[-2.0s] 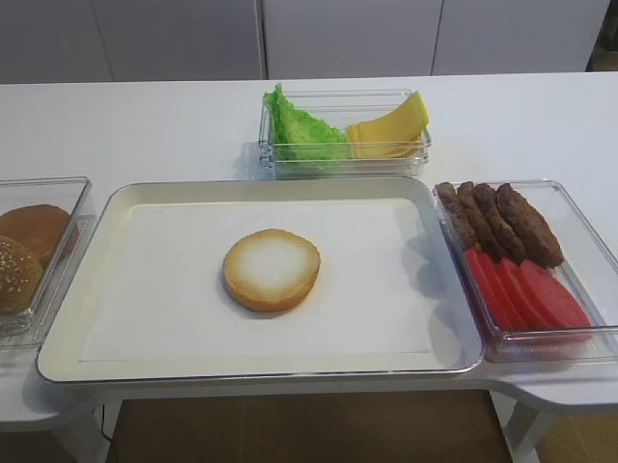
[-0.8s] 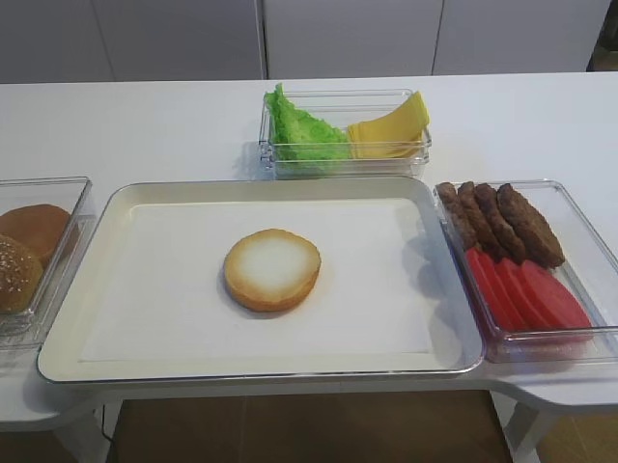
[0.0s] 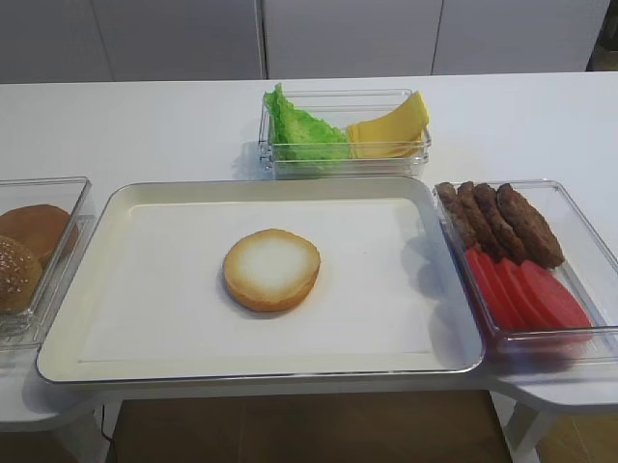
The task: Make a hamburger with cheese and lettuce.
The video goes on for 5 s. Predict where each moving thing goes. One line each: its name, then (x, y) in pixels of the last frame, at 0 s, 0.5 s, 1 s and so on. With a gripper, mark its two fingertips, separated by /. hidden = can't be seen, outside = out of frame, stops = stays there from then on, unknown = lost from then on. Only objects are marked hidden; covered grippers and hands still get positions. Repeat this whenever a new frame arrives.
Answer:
green lettuce leaf: (305, 130) (305, 130) (305, 130) (305, 130) (305, 130) (306, 131) (307, 132) (306, 129) (304, 110) (298, 60) (315, 103)
black robot gripper: outside outside (519, 12)/(556, 28) (402, 43)/(436, 55) (286, 75)/(315, 83) (284, 86)/(305, 92) (282, 96)/(294, 100) (280, 96)/(287, 98) (279, 70)/(286, 72) (288, 12)/(295, 14) (309, 48)/(315, 52)

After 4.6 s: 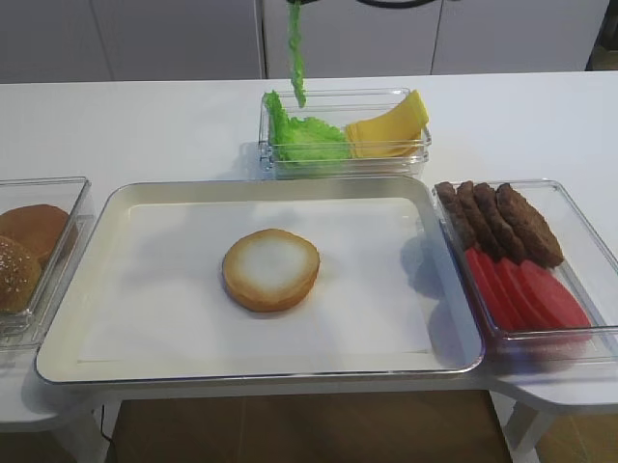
green lettuce leaf: (296, 50) (320, 116) (344, 181) (331, 187) (318, 220) (312, 229) (295, 256) (291, 256) (278, 262) (267, 266) (267, 266)
black robot gripper: (290, 0)/(296, 3) (314, 60)/(320, 64) (338, 120)/(344, 125) (325, 135)/(331, 139) (317, 179)/(323, 183) (296, 191)/(302, 195) (264, 201)/(270, 205) (256, 204)/(264, 208) (252, 203)/(266, 209) (246, 194)/(284, 207) (319, 185)/(377, 190)

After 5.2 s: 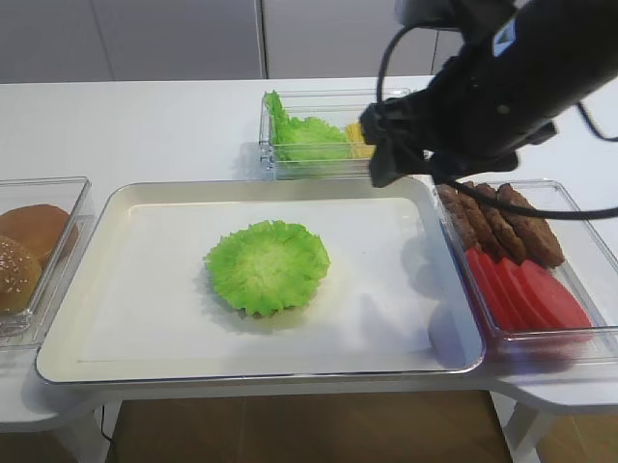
black robot gripper: (374, 183)/(435, 180) (527, 162)/(578, 153) outside outside outside outside outside outside outside outside outside

